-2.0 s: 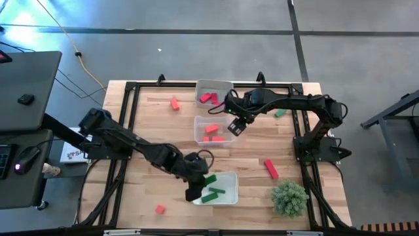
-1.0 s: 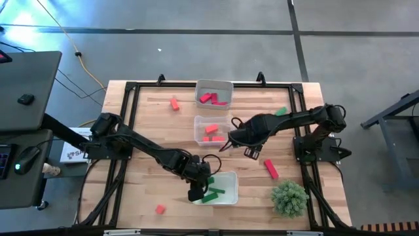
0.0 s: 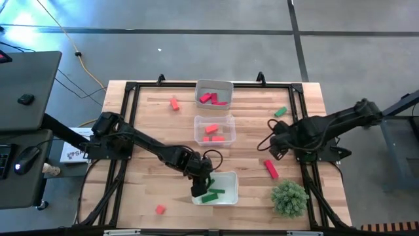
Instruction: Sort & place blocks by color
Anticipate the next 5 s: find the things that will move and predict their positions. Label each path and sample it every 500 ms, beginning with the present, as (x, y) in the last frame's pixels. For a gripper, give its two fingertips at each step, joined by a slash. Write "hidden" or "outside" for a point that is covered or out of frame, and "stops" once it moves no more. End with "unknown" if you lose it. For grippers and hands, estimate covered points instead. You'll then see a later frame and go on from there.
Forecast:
robot's left gripper: (204, 177)/(205, 183) (204, 178)/(205, 183) (204, 177)/(205, 183) (205, 177)/(205, 183) (205, 177)/(205, 183) (204, 179)/(204, 185) (205, 179)/(205, 185) (210, 169)/(211, 175) (213, 152)/(215, 156) (217, 133)/(220, 135) (222, 117)/(226, 118)
robot's right gripper: (279, 146)/(284, 141) (275, 155)/(282, 151) (273, 166)/(280, 161) (270, 173)/(277, 167) (272, 177)/(279, 171) (273, 176)/(276, 174) (264, 177)/(267, 174) (255, 163)/(258, 160) (250, 149)/(251, 145) (247, 135)/(248, 131) (241, 122)/(242, 118)

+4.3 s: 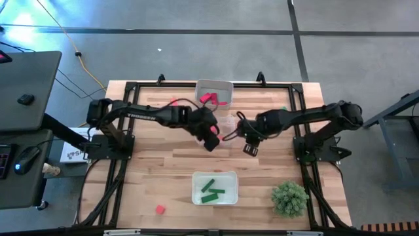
long red block: hidden hidden hidden (228, 108) (227, 107) (227, 106) (224, 104) (214, 93) (204, 85) stops
robot's left gripper: (215, 140)/(218, 144) (221, 122)/(224, 123) (224, 112)/(227, 113) (223, 108)/(227, 109) (223, 107)/(226, 107) (225, 105)/(225, 106) (223, 104)/(224, 105) (212, 90)/(213, 91) (202, 84)/(202, 85) stops
robot's right gripper: (249, 141)/(250, 137) (243, 127)/(244, 123) (238, 117)/(239, 113) (233, 115)/(234, 111) (230, 115)/(231, 111) (230, 113)/(231, 109) (231, 111)/(236, 102) (229, 110)/(236, 102) (228, 106)/(237, 100) (227, 103)/(236, 99) (228, 102)/(237, 99)

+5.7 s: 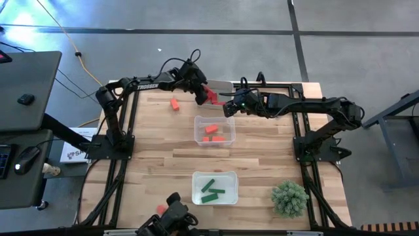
long red block: (209, 92) (210, 97) (210, 100) stops
robot's left gripper: (207, 90)/(207, 91) (206, 89)/(208, 92) (207, 83)/(209, 86) (201, 79)/(203, 83) (193, 81)/(196, 85) (195, 89)/(197, 93) (197, 94)/(200, 98) (198, 94)/(199, 99) stops
robot's right gripper: (227, 103)/(236, 100) (227, 103)/(236, 100) (227, 103)/(236, 100) (227, 104)/(236, 99) (234, 104)/(243, 99) (250, 101)/(257, 95) (265, 94)/(275, 92) (274, 98)/(284, 100) (277, 108)/(287, 111) (274, 112)/(282, 117) (275, 112)/(283, 118)

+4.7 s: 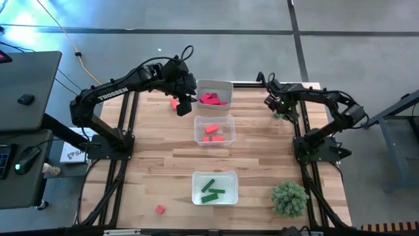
wide green block: (281, 112) (281, 112) (279, 113) (269, 113) (255, 112) (240, 114) (236, 127) (234, 145) (228, 158) (219, 170) (215, 181)
robot's left gripper: (196, 95)/(197, 100) (194, 92)/(195, 97) (194, 90)/(195, 96) (194, 90)/(195, 96) (193, 92)/(195, 96) (186, 97)/(189, 101) (187, 100)/(190, 104) (187, 103)/(191, 106) (183, 107)/(187, 111) (181, 110)/(184, 114) (181, 110)/(184, 114)
robot's right gripper: (273, 112)/(281, 117) (276, 112)/(283, 117) (278, 113)/(280, 115) (266, 115)/(269, 116) (254, 113)/(256, 114) (238, 114)/(239, 114) (235, 131)/(236, 129) (237, 151)/(237, 148) (229, 162)/(229, 160) (220, 172)/(221, 169) (219, 187)/(219, 184)

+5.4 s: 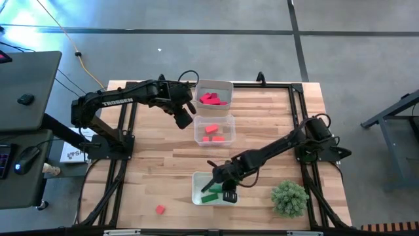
wide green block: (216, 186) (218, 186) (218, 185) (221, 183) stops
robot's left gripper: (181, 110)/(184, 114) (181, 111)/(184, 115) (181, 111)/(184, 115) (180, 110)/(182, 115) (175, 105)/(178, 110) (169, 95)/(173, 98) (164, 89)/(169, 91) (165, 92)/(172, 92) (172, 95)/(180, 95) (172, 98)/(179, 96) (168, 103)/(175, 102)
robot's right gripper: (223, 191)/(224, 187) (225, 189)/(225, 186) (224, 190)/(225, 186) (217, 191)/(219, 185) (212, 177)/(214, 171) (211, 149)/(212, 144) (219, 123)/(220, 118) (227, 114)/(228, 108) stops

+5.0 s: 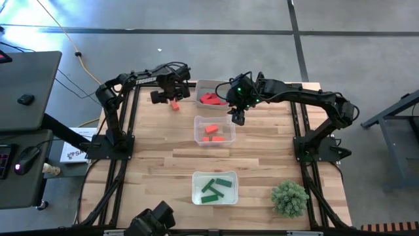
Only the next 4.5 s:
orange block: (174, 104) (174, 104) (174, 104) (175, 103) (175, 102) (175, 100) (181, 95) (195, 100) (205, 109) (212, 119)
robot's left gripper: (168, 103)/(175, 102) (172, 103)/(178, 101) (172, 105)/(178, 103) (171, 105)/(177, 103) (172, 104)/(175, 104) (174, 100)/(178, 101) (182, 93)/(185, 95) (195, 96)/(197, 99) (206, 110)/(207, 114) (211, 118)/(211, 122)
robot's right gripper: (228, 113)/(229, 107) (228, 113)/(229, 107) (228, 113)/(229, 107) (228, 113)/(229, 107) (228, 113)/(229, 107) (228, 112)/(229, 107) (228, 108)/(231, 104) (226, 99)/(231, 97) stops

